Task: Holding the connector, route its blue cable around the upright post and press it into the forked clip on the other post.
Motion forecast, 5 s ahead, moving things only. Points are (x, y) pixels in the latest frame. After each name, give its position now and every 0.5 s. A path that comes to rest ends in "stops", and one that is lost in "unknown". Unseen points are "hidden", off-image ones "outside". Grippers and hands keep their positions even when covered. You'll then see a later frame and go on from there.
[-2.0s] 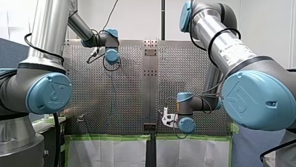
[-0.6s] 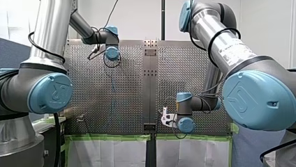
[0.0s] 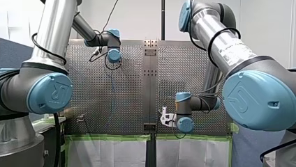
robot's left gripper: (113, 59) (114, 64) (113, 69) (114, 79) (114, 82) (114, 88) (114, 92) (114, 97) (115, 98) (116, 104) (118, 113)

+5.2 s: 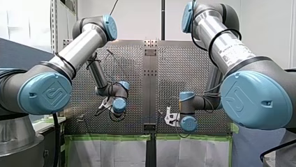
robot's left gripper: (119, 114) (121, 119) (124, 124) (130, 128) (133, 127) (136, 126) (138, 127) (139, 125) (139, 124) (141, 122) (142, 121)
robot's right gripper: (182, 117) (181, 117) (180, 116) (181, 114) (180, 109) (179, 111) (180, 114) (181, 116) (183, 125) (184, 124) (181, 125)

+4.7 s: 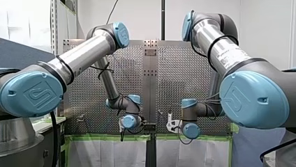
robot's left gripper: (142, 121) (142, 121) (138, 124) (140, 124) (142, 124) (146, 122) (146, 122) (146, 122) (146, 120) (148, 120) (149, 120)
robot's right gripper: (183, 123) (180, 126) (179, 125) (174, 125) (170, 125) (170, 125) (170, 125) (170, 125) (172, 124) (173, 123) (175, 122)

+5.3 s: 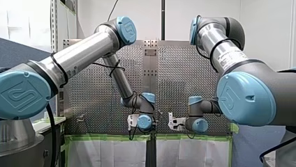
robot's left gripper: (150, 119) (150, 119) (152, 117) (154, 116) (155, 116) (157, 115) (158, 115) (157, 118) (155, 117) (156, 114) (158, 112)
robot's right gripper: (176, 121) (177, 120) (178, 119) (181, 118) (181, 117) (180, 116) (180, 115) (180, 114) (183, 114) stops

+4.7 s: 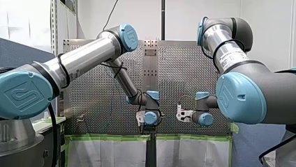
robot's left gripper: (157, 113) (158, 112) (157, 112) (157, 112) (155, 114) (151, 117) (150, 117) (154, 117) (155, 117) stops

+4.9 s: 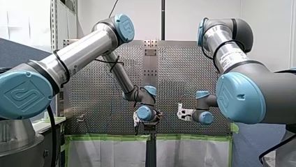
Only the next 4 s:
robot's left gripper: (157, 117) (156, 117) (159, 109) (156, 104) (151, 98) (145, 91) (138, 88) (132, 94) (124, 102)
robot's right gripper: (184, 112) (184, 112) (184, 113) (186, 113) (187, 113) (193, 111) (192, 110) stops

